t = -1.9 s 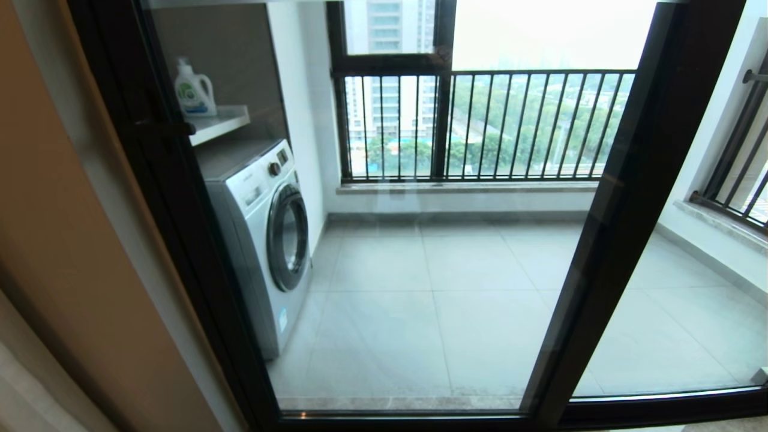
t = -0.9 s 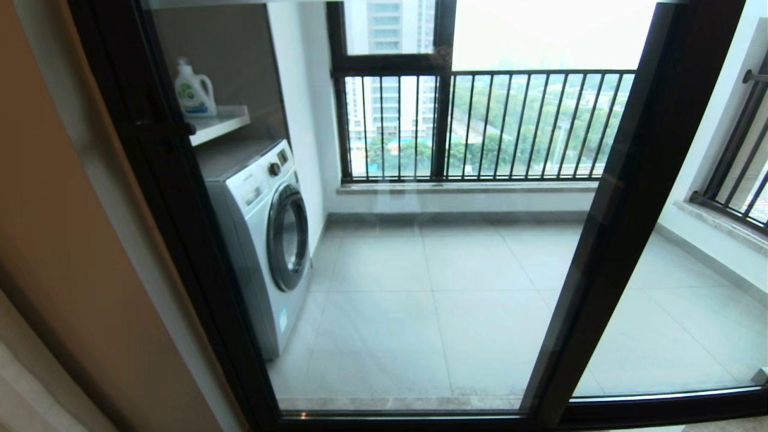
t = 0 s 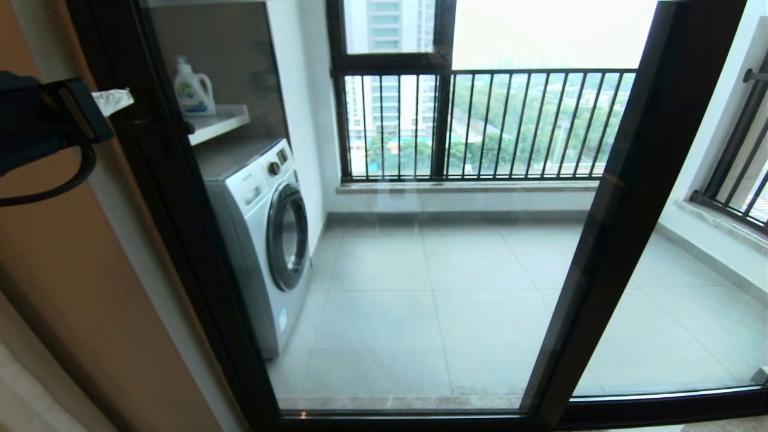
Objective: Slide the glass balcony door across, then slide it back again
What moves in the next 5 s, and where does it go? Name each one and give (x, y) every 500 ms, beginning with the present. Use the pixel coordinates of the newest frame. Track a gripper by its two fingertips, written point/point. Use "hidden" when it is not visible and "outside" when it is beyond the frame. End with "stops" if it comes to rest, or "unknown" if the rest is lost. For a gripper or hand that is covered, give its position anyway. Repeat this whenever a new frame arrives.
robot's left gripper: (134, 83)/(136, 83) (160, 81)/(162, 80) (173, 100)/(175, 100) (176, 110)/(177, 109) (173, 130)/(174, 130) (179, 147)/(180, 147) (177, 153)/(179, 153) (170, 161)/(171, 161) (158, 172)/(159, 172) (155, 170)/(157, 170) (168, 153)/(170, 153)

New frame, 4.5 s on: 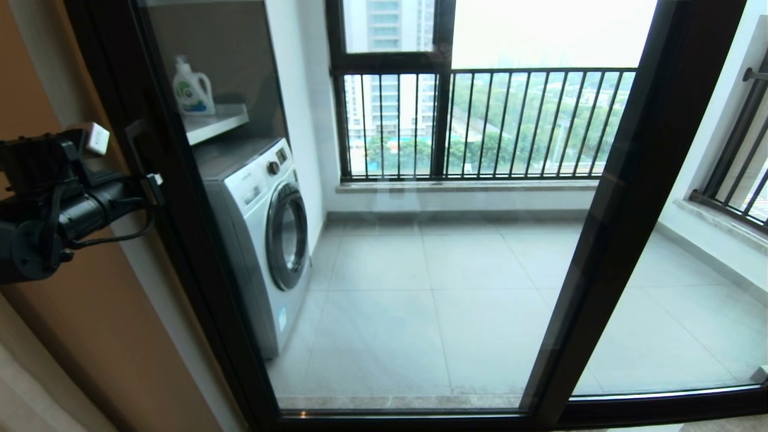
black-framed sliding glass door: (410, 198) (410, 198) (410, 198) (410, 198) (410, 198) (410, 198) (414, 198) (418, 198) (422, 198) (441, 198) (474, 199)
robot's left gripper: (155, 170)/(157, 170) (169, 152)/(171, 152) (142, 147)/(144, 147) (111, 141)/(113, 140) (118, 137)/(120, 137) (135, 140)/(137, 140) (160, 137)/(162, 137) (174, 135)/(176, 135) (177, 133)/(179, 133) (189, 133)/(190, 133) (204, 124)/(205, 124)

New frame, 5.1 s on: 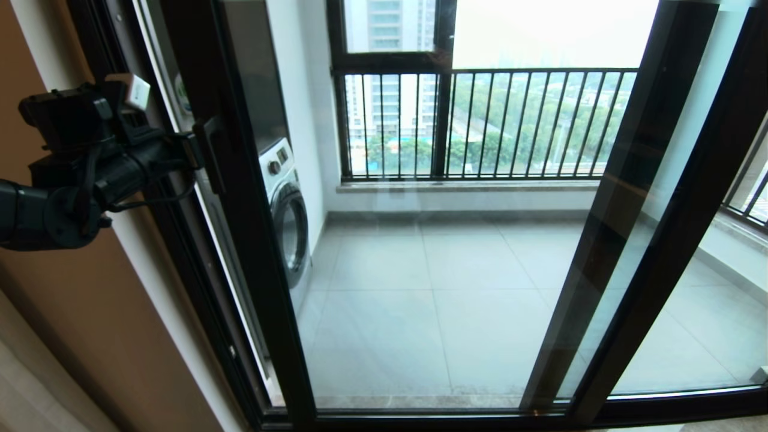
black-framed sliding glass door: (479, 199) (504, 202) (519, 204) (534, 206) (550, 207) (567, 209) (576, 211) stops
robot's left gripper: (208, 124)/(210, 124) (251, 128)/(252, 128) (282, 125)/(283, 125) (312, 124)/(314, 125) (344, 123)/(346, 123) (379, 127)/(381, 127) (376, 139)/(378, 139) (305, 128)/(307, 128) (146, 122)/(149, 123) outside outside

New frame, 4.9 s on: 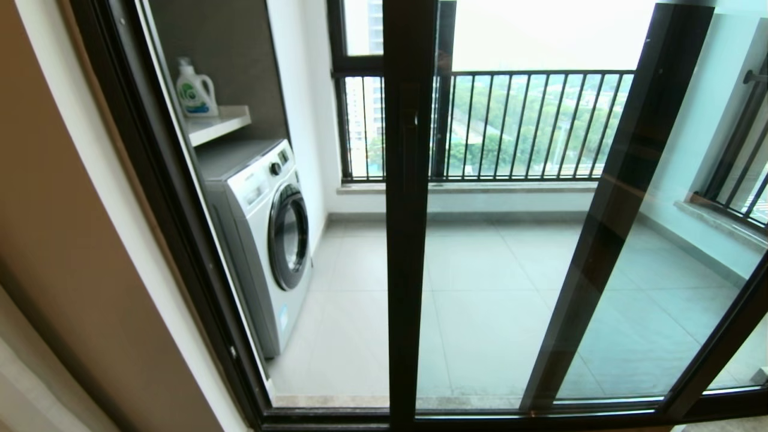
robot's right gripper: outside outside outside outside outside outside (621, 146)/(623, 146) (464, 141)/(466, 141) (399, 134)/(401, 134) (377, 125)/(379, 125) (395, 134)/(397, 134)

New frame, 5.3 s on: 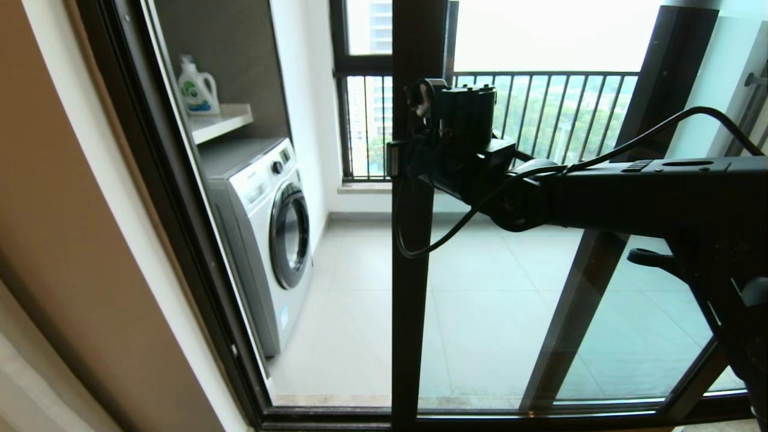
black-framed sliding glass door: (586, 212) (600, 215) (615, 218) (631, 221) (646, 224) (660, 228) (672, 231) (680, 234) (685, 235) (691, 237) (695, 239)
robot's right gripper: (409, 131)/(410, 131) (430, 121)/(432, 121) (457, 121)/(459, 121) (503, 113)/(505, 113) (544, 114)/(546, 114) (584, 107)/(586, 108) (610, 110)/(612, 110) (639, 107)/(641, 108) (664, 109)/(665, 109) (676, 111)/(678, 111) (679, 103)/(682, 104)

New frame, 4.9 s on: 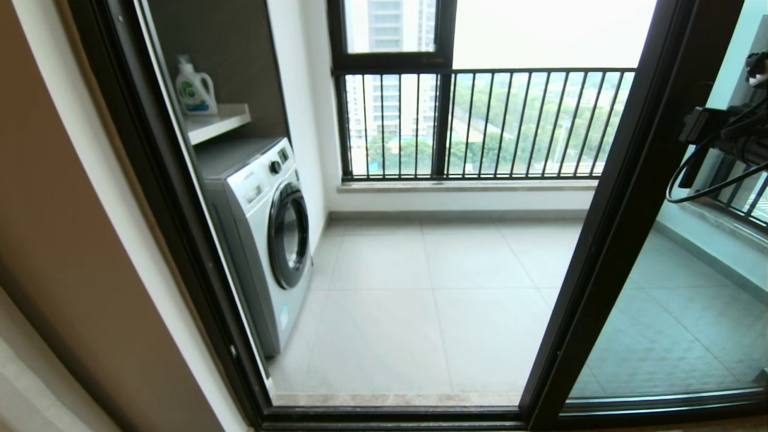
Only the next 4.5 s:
black-framed sliding glass door: (695, 239) (696, 239) (696, 239) (696, 239) (696, 239) (695, 239) (695, 239) (690, 237) (684, 236) (669, 231)
robot's right gripper: (678, 106)/(680, 106) (681, 100)/(683, 100) (722, 80)/(724, 81) outside (756, 123)/(758, 123) (714, 121)/(716, 122) (685, 120)/(687, 120) (661, 117)/(663, 117) (642, 112)/(643, 112) (609, 111)/(611, 111)

